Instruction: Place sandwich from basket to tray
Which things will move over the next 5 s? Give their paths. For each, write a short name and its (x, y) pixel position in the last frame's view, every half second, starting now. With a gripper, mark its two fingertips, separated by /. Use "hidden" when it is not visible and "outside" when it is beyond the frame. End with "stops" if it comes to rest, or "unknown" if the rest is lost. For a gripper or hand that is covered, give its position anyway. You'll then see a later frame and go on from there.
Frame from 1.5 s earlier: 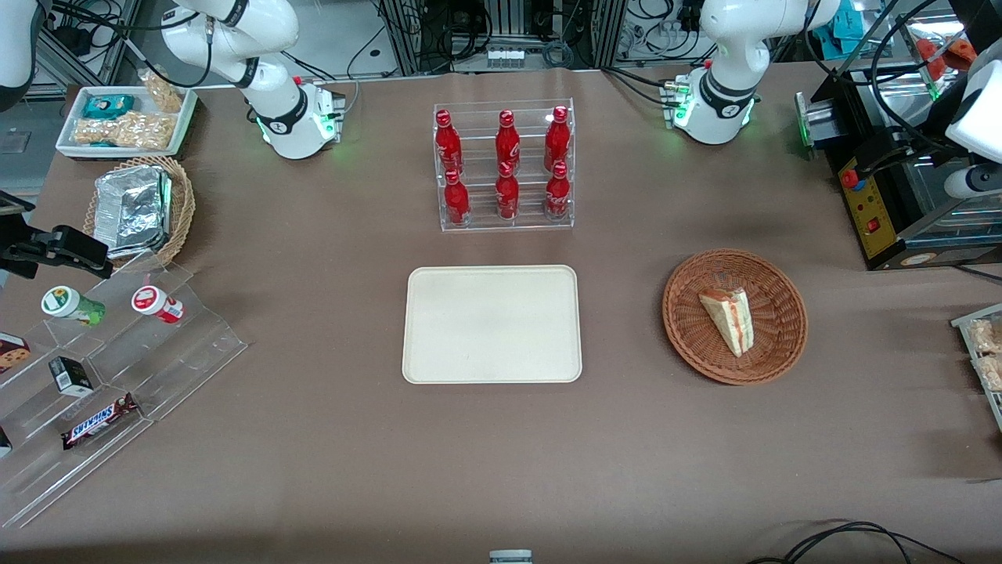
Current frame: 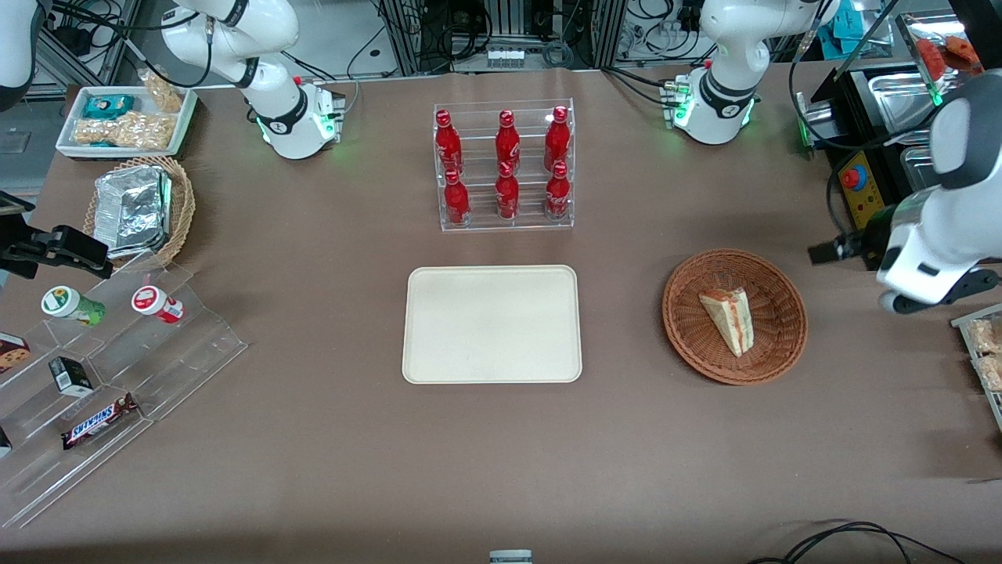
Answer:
triangular sandwich: (728, 320) (728, 320) (728, 320) (728, 320) (728, 320) (729, 321) (732, 322) (727, 317) (617, 312) (518, 319) (503, 326)
gripper: (815, 253)/(869, 234) (769, 302)/(808, 275) (742, 307)/(777, 284) (733, 314)/(768, 291) (725, 313)/(758, 291) (712, 313)/(739, 294) (727, 309)/(734, 304) (725, 299)/(732, 296) (617, 283)/(624, 282) (525, 296)/(531, 295) (506, 308)/(512, 307)

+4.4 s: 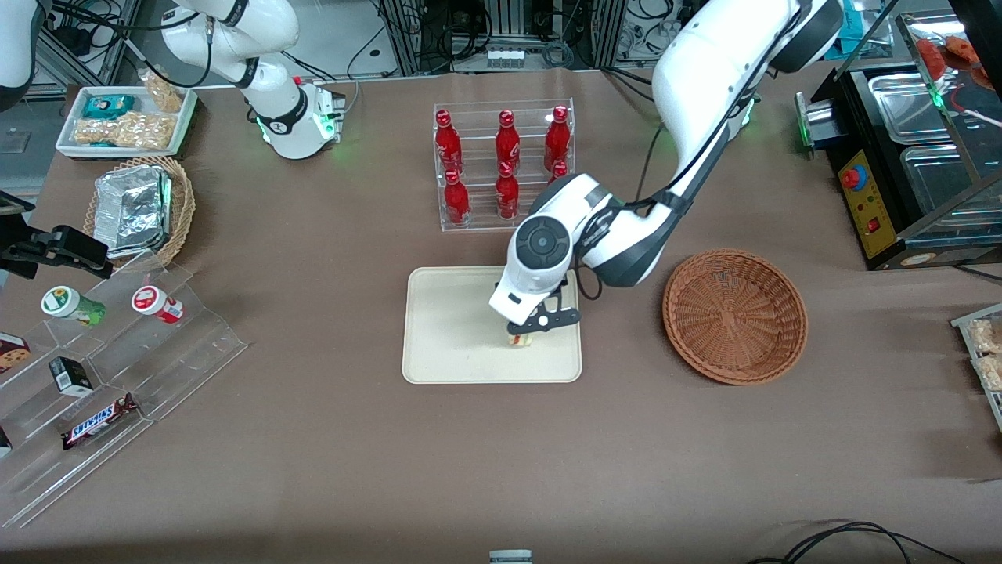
triangular sandwich: (520, 318) (504, 326) (498, 327) stops
gripper: (528, 294)/(534, 293) (508, 308)/(514, 306) (494, 312)/(503, 310) (483, 319)/(517, 308) (497, 332)/(538, 316) (586, 308)/(636, 290) (774, 239)/(831, 226) (825, 210)/(886, 191) (835, 203)/(897, 183) (843, 191)/(908, 176) (841, 190)/(906, 173)

